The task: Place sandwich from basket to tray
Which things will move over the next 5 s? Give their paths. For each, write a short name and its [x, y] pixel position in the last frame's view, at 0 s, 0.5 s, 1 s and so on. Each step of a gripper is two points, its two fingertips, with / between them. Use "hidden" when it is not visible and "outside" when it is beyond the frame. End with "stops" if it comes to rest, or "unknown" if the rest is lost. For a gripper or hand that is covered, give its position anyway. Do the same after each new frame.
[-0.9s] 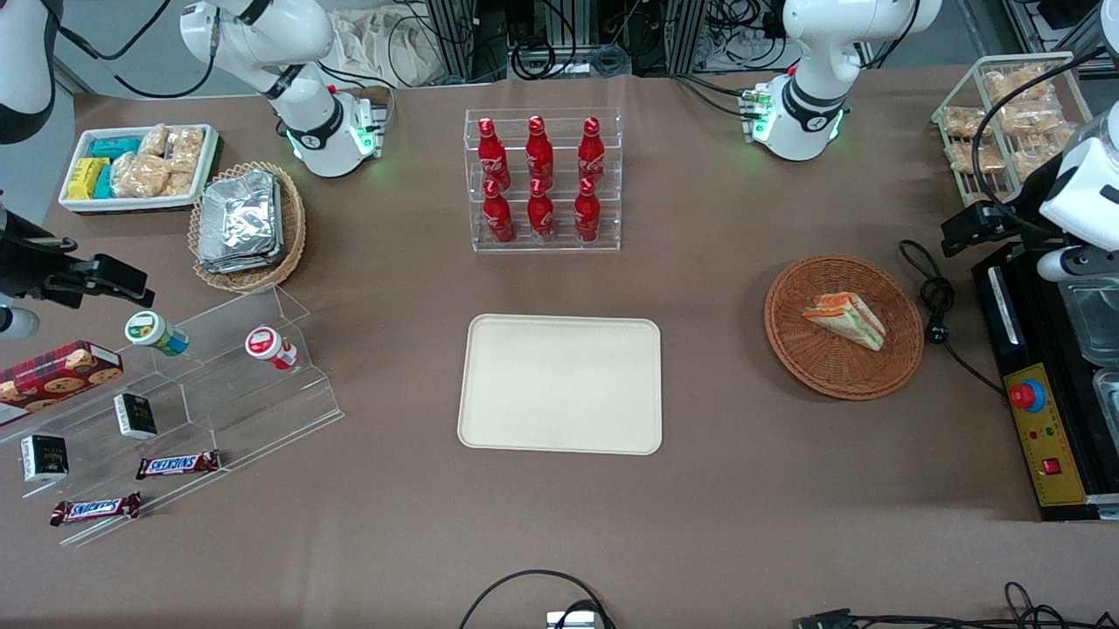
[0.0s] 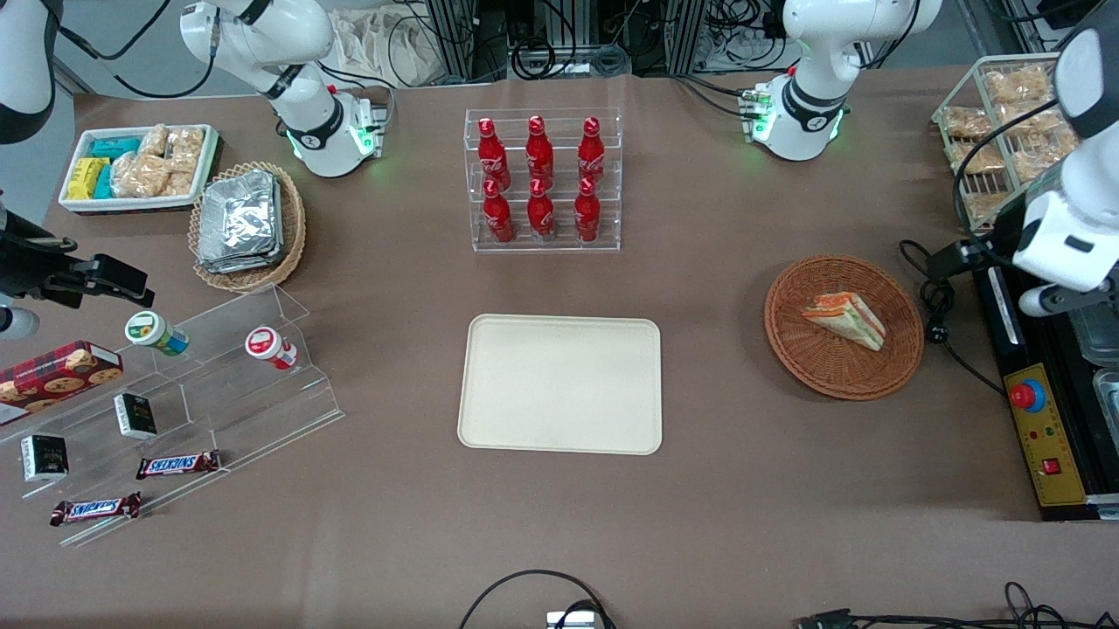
triangular sandwich: [846, 320] [846, 320] [846, 320] [846, 320] [846, 320] [846, 320] [846, 319] [855, 323] [877, 327] [869, 337] [811, 351]
gripper: [935, 277]/[1000, 259] [890, 305]/[934, 272] [866, 309]/[896, 271] [843, 314]/[867, 277] [835, 318]/[858, 282] [832, 321]/[855, 286] [833, 321]/[854, 292] [842, 318]/[848, 309] [872, 314]/[879, 308] [869, 321]/[880, 319] [804, 318]/[815, 319]

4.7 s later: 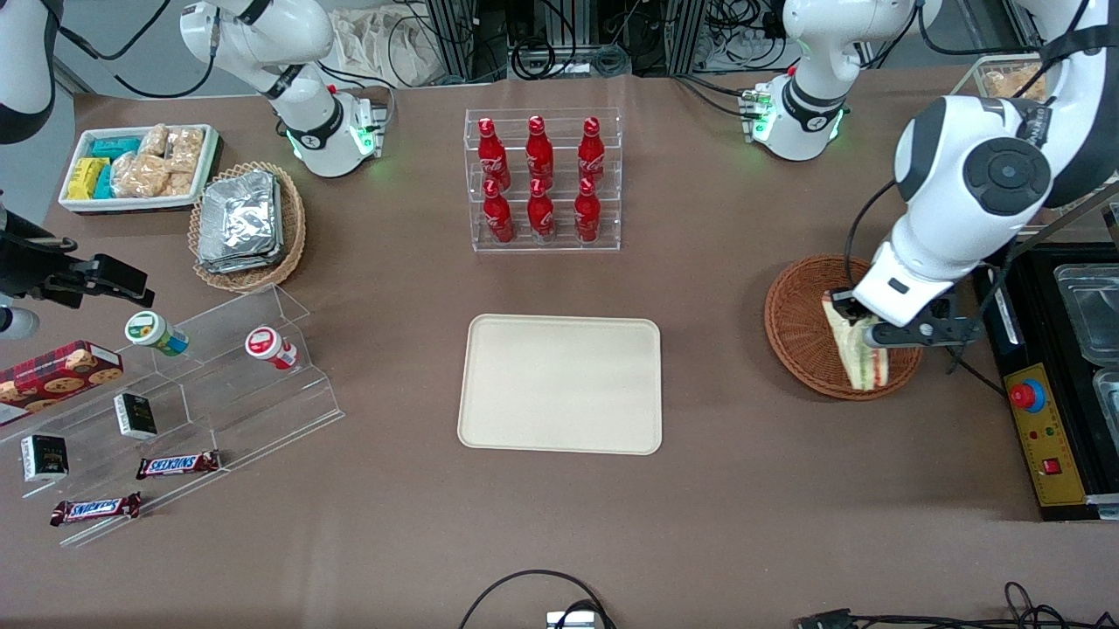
triangular sandwich: [857, 342] [779, 357] [702, 371] [645, 383] [631, 377] [626, 370] stops
gripper: [851, 321]/[861, 320] [779, 320]/[790, 321] [699, 339]/[709, 340] [641, 356]/[649, 358] [631, 357]/[639, 358] [625, 352]/[635, 354] [614, 351]/[645, 357] [644, 386]/[696, 382] [781, 417]/[838, 395] [855, 386]/[920, 369] [913, 346]/[983, 340]

